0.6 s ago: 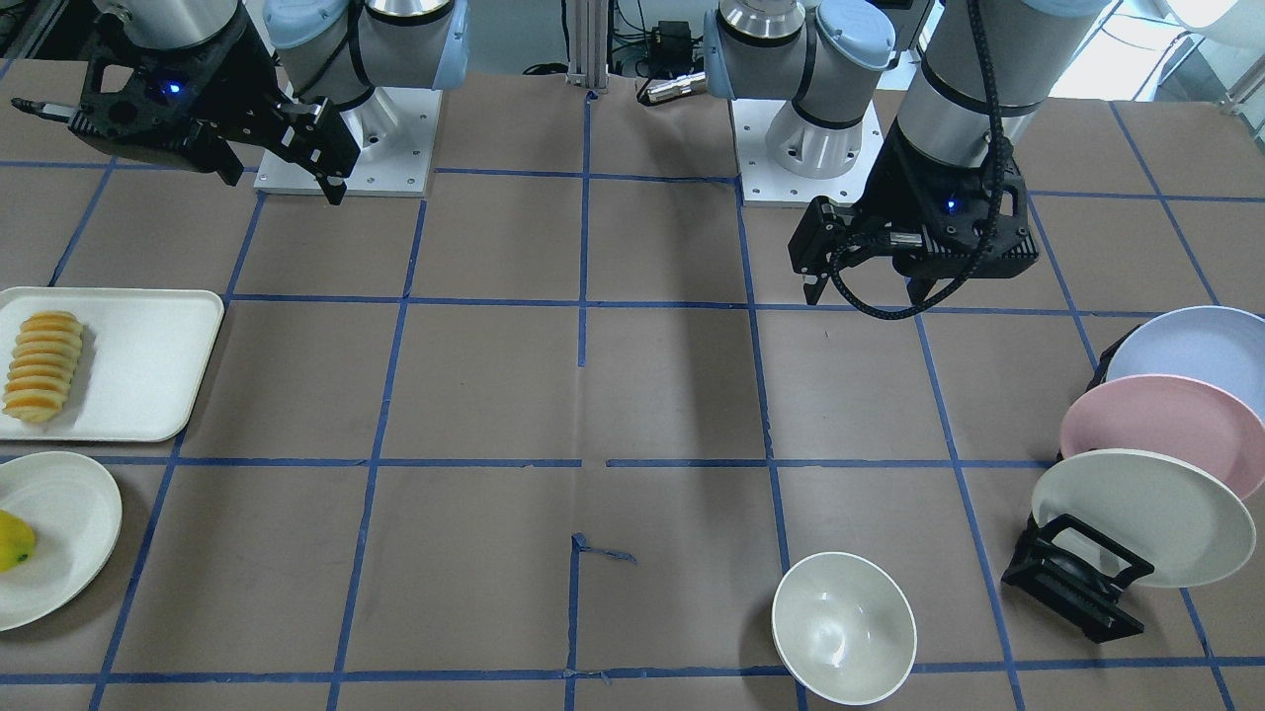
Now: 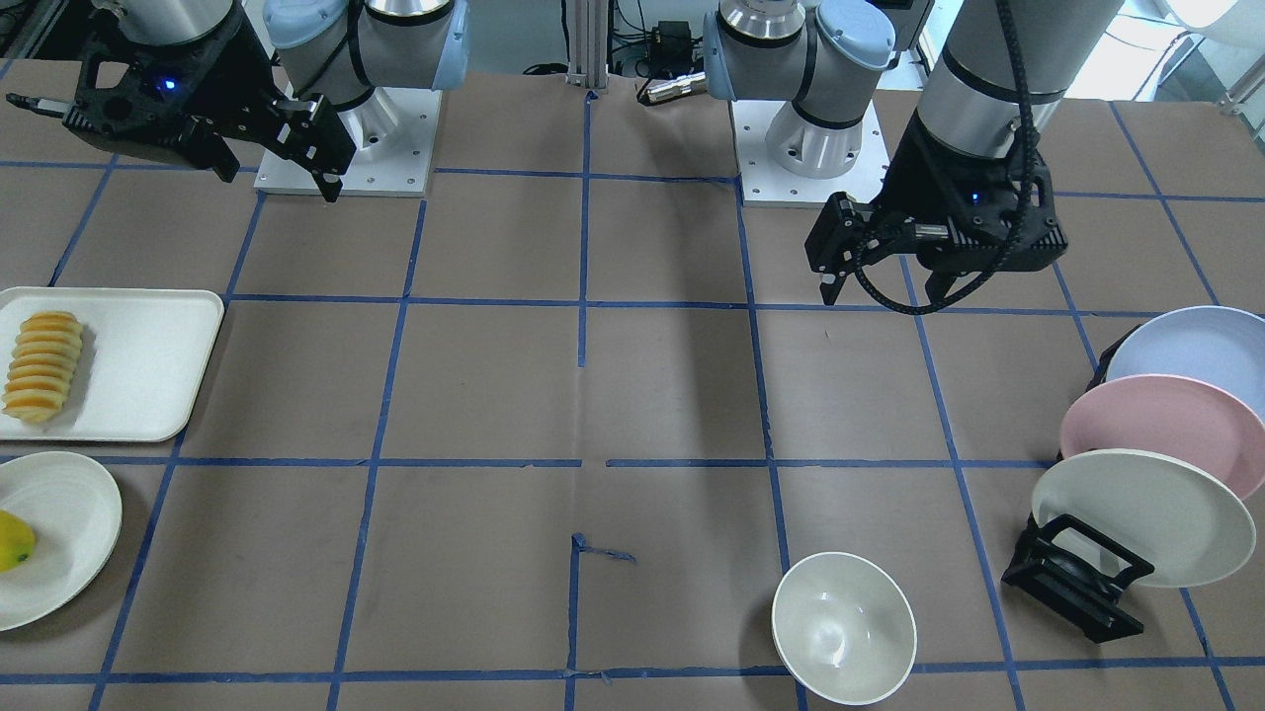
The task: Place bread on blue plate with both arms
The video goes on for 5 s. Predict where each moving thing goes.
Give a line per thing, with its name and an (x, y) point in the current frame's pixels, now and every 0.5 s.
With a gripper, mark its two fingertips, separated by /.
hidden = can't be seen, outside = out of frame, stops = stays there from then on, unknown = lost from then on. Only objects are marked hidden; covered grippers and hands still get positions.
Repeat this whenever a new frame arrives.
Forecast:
ridged yellow bread loaf: (44, 365) (44, 365) (44, 365) (44, 365) (44, 365) (44, 365) (44, 365) (35, 354) (25, 340) (17, 325) (41, 290)
blue plate: (1198, 369) (1198, 369) (1198, 369) (1198, 369) (1198, 369) (1198, 369) (1198, 369) (1200, 366) (1203, 363) (1207, 358) (1223, 334)
robot's left gripper: (928, 303)/(833, 303) (1056, 303)/(968, 316) (1217, 293)/(1158, 323) outside outside outside/(1260, 366) outside/(1250, 347) (1260, 324)/(1250, 337) (1257, 328)/(1257, 328) outside outside
robot's right gripper: (334, 196)/(239, 177) (281, 209)/(184, 188) (159, 260)/(70, 239) (94, 294)/(13, 279) (58, 345)/outside (51, 374)/outside (62, 386)/outside (75, 390)/(6, 387) (59, 389)/(37, 388) (26, 352)/(10, 351) (34, 323)/(20, 322)

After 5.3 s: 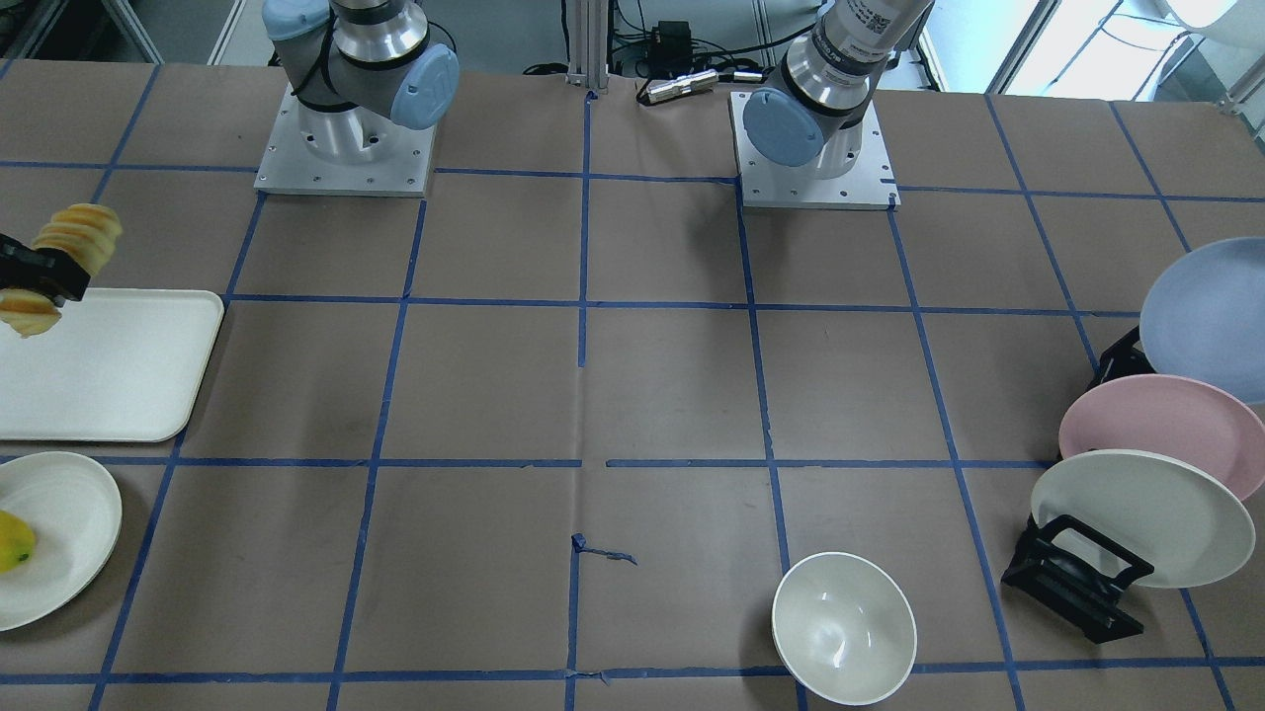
ridged yellow bread loaf: (55, 269) (152, 251) (236, 239) (291, 240) (347, 241) (382, 271) (443, 315) (505, 358) (541, 394) (577, 429) (585, 438)
blue plate: (1233, 320) (1163, 282) (1056, 275) (876, 332) (696, 388) (618, 418) (595, 435) (589, 446) stops
robot's left gripper: outside (1253, 216)/(1253, 216) (1129, 228)/(1129, 228) (972, 309)/(972, 309) (771, 400)/(771, 400) (683, 425)/(683, 425) (667, 449)/(667, 449) (734, 456)/(680, 445) (846, 383)/(761, 377) (907, 296)/(812, 293) (910, 287)/(814, 284)
robot's right gripper: (70, 303)/(56, 301) (170, 282)/(155, 280) (263, 272)/(247, 271) (328, 270)/(312, 269) (361, 272)/(346, 271) (393, 302)/(378, 302) (445, 348)/(430, 348) (510, 386)/(497, 385) (585, 417)/(572, 415) (602, 433)/(588, 431) (630, 442)/(567, 434)

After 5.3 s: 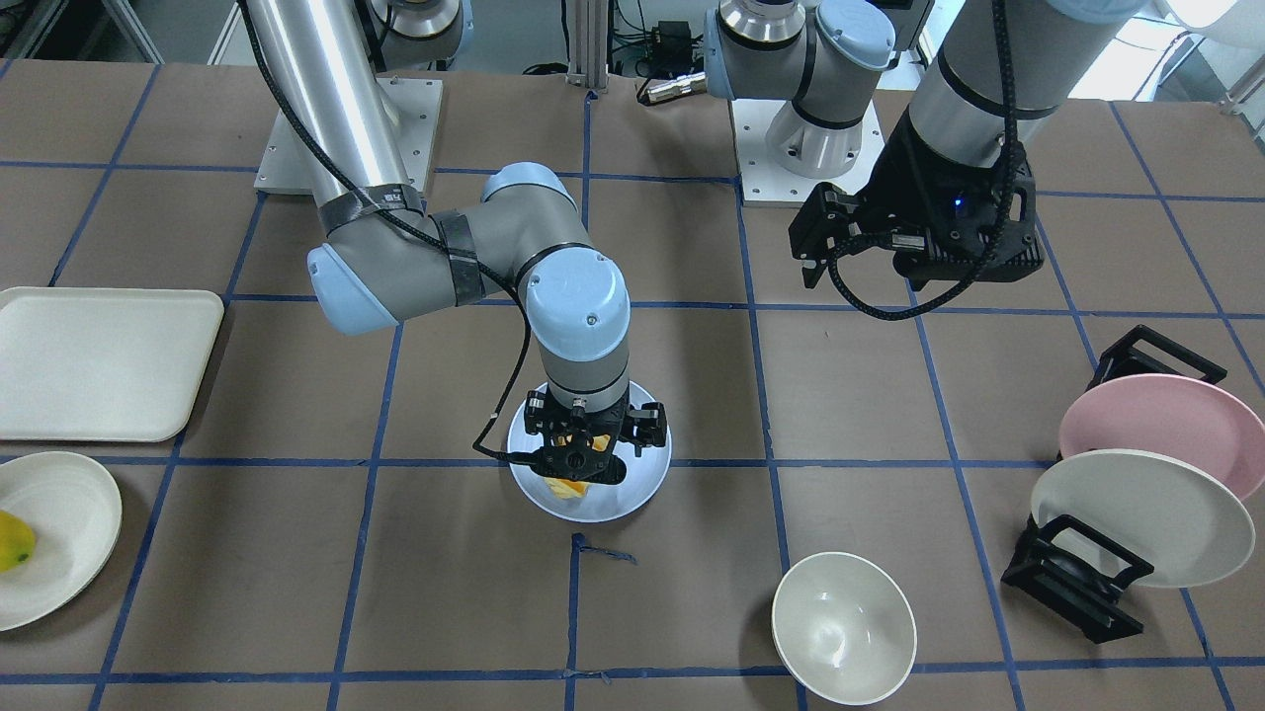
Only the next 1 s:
robot's right gripper: (633, 446)/(561, 438) (561, 404)/(480, 394) (410, 294)/(316, 286)

